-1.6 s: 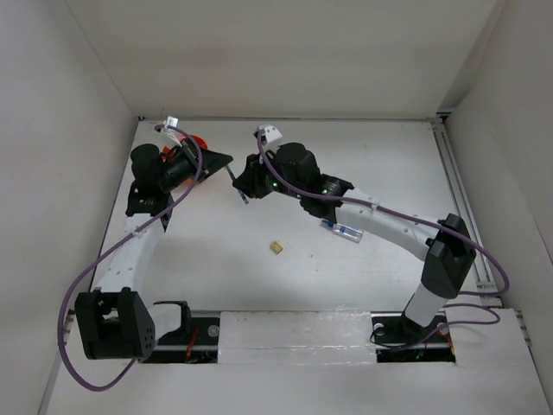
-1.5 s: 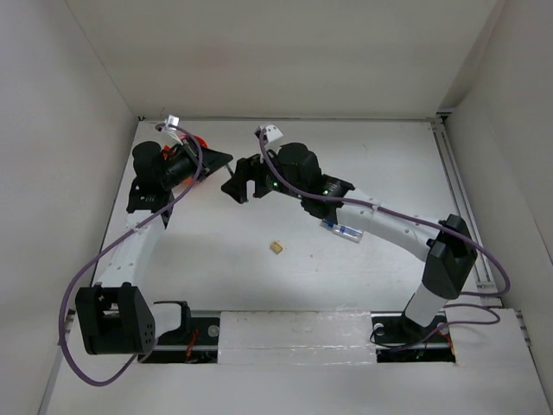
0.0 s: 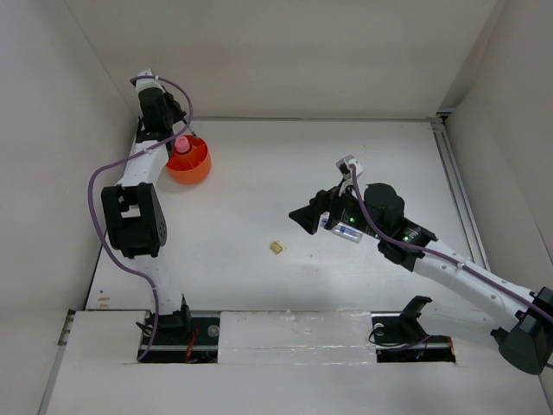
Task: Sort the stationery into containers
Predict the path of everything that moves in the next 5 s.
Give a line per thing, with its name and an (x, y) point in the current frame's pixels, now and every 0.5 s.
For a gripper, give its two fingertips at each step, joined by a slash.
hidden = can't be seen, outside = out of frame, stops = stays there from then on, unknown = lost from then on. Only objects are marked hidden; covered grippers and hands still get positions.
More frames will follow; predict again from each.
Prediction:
small yellow eraser: (276, 247) (276, 247) (276, 247) (276, 247) (276, 247) (276, 247) hidden hidden hidden (256, 212) hidden
robot's left gripper: (174, 105)/(176, 104) (175, 111)/(176, 110) (175, 122)/(181, 119) (170, 119)/(195, 105) (147, 51)/(179, 32) (178, 156)/(203, 137) (173, 181)/(201, 165) (172, 184)/(200, 168) (187, 182)/(214, 170) (231, 200)/(247, 193) (234, 197)/(245, 193)
robot's right gripper: (289, 214)/(308, 201) (291, 216)/(311, 204) (291, 216)/(311, 204) (291, 217)/(311, 204) (298, 232)/(321, 219) (272, 247)/(293, 231) (271, 251)/(287, 239) (274, 250)/(281, 244) (282, 252)/(287, 248) (249, 207)/(254, 202) (243, 201)/(248, 197)

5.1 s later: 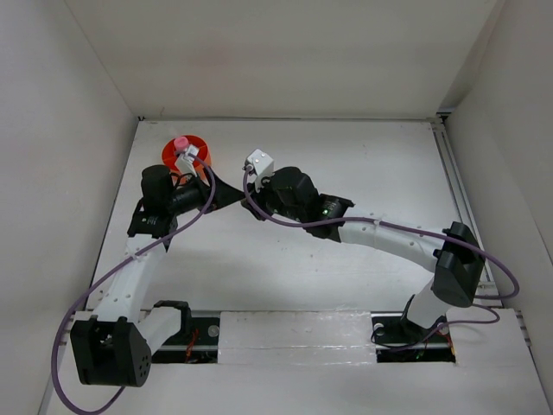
robot's left gripper: (235, 196)/(244, 194) (241, 195)/(242, 194) (230, 182)/(232, 182) (185, 148)/(186, 146) (150, 147)/(151, 144) (153, 137)/(155, 136) (164, 143)/(166, 142) (146, 137)/(147, 135) (158, 138)/(160, 137) (165, 143)/(166, 141) (164, 147)/(168, 143)
robot's right gripper: (242, 201)/(247, 197) (238, 202)/(243, 197) (233, 210)/(253, 189) (266, 207)/(288, 185) (277, 209)/(300, 189) (275, 213)/(296, 191) (271, 220)/(290, 198) (269, 224)/(288, 201) stops

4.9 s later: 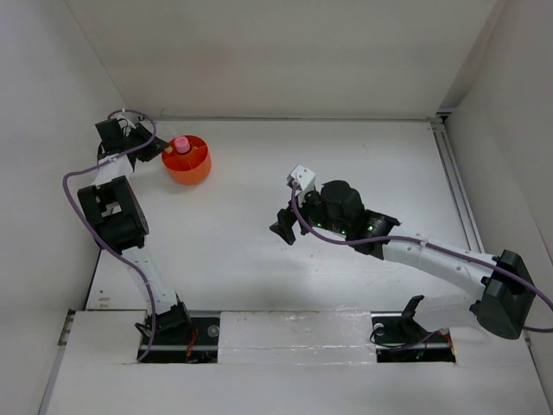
white and pink mini stapler: hidden hidden hidden (322, 203) (322, 203) hidden hidden hidden (301, 189) (250, 188) (231, 194)
robot's left gripper: (164, 147)/(167, 144) (164, 148)/(171, 141) (147, 132)/(162, 117) (155, 113)/(180, 94) (179, 160)/(206, 148) (189, 178)/(214, 169) (191, 178)/(216, 169) (192, 179)/(216, 169) (217, 189)/(233, 181) (222, 188)/(236, 180) (224, 186)/(233, 181)
robot's right gripper: (270, 226)/(288, 203) (269, 227)/(287, 204) (270, 224)/(289, 202) (305, 189)/(333, 182) (319, 194)/(346, 194) (317, 201)/(340, 202) (314, 207)/(332, 207) (317, 206)/(325, 206) (301, 193)/(309, 191) (240, 200)/(246, 194) (232, 202)/(237, 196)

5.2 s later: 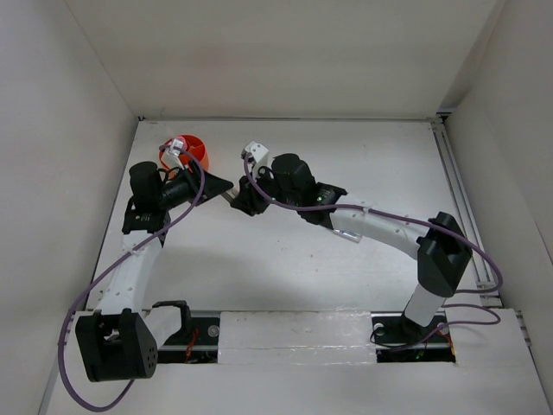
white and pink mini stapler: (231, 194) (228, 191) (226, 189) (187, 165) (168, 151) (166, 155) (172, 156) (175, 160) (178, 164) (179, 166) hidden
robot's left gripper: (227, 185)/(231, 183) (226, 184)/(230, 182) (222, 178)/(226, 176) (176, 158)/(181, 152) (152, 147)/(156, 141) (153, 153)/(156, 146) (160, 154)/(164, 148) (163, 159)/(167, 153) (160, 163)/(170, 147) (146, 154)/(161, 124) (169, 168)/(188, 144)
robot's right gripper: (230, 204)/(236, 197) (229, 202)/(234, 196) (227, 199)/(242, 183) (255, 202)/(273, 188) (273, 197)/(292, 181) (275, 200)/(294, 185) (276, 201)/(295, 186) (276, 201)/(295, 186) (277, 201)/(296, 186) (298, 202)/(320, 190) (320, 217)/(342, 208)

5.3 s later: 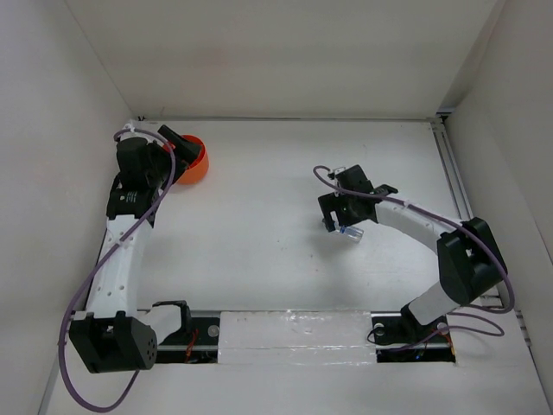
clear bottle with blue cap: (343, 230) (343, 231) (342, 233) (327, 225) (285, 191) (253, 177) (230, 171) (227, 176) (223, 164) (210, 143) (199, 139)
robot's left gripper: (179, 168)/(199, 146) (187, 167)/(207, 147) (186, 166)/(206, 146) (186, 166)/(205, 146) (223, 166)/(235, 154) (229, 161)/(238, 153) (230, 157)/(234, 155) (230, 155)/(232, 154) (224, 149)/(226, 148) (204, 115)/(208, 114) (193, 117)/(198, 116)
robot's right gripper: (328, 227)/(351, 219) (334, 236)/(356, 231) (338, 242)/(357, 239) (338, 247)/(347, 245) (274, 191)/(282, 188) (233, 181)/(239, 178) (227, 190)/(233, 186) (226, 192)/(232, 189) (227, 203)/(242, 191) (257, 221)/(273, 207) (262, 243)/(277, 227)

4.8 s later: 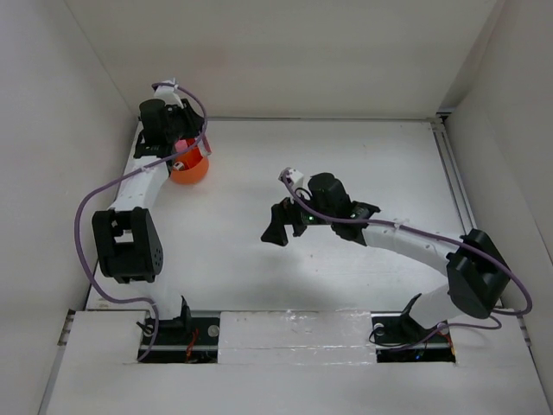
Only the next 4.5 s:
clear bottle with blue cap: (201, 140) (194, 137) (195, 142) (196, 146) stops
robot's left gripper: (197, 119)/(202, 118) (191, 114)/(196, 114) (192, 119)/(197, 119) (192, 123)/(197, 123) (193, 127)/(197, 127) (191, 129)/(197, 129) (188, 127)/(200, 127) (172, 90)/(203, 89) (124, 106)/(155, 86) (142, 190)/(170, 171)
robot's right gripper: (261, 238)/(276, 222) (261, 247)/(275, 230) (261, 248)/(274, 231) (262, 252)/(276, 235) (263, 248)/(277, 230) (264, 249)/(278, 231) (264, 248)/(279, 230) (268, 238)/(285, 221) (336, 180)/(369, 169) (410, 194)/(445, 191)

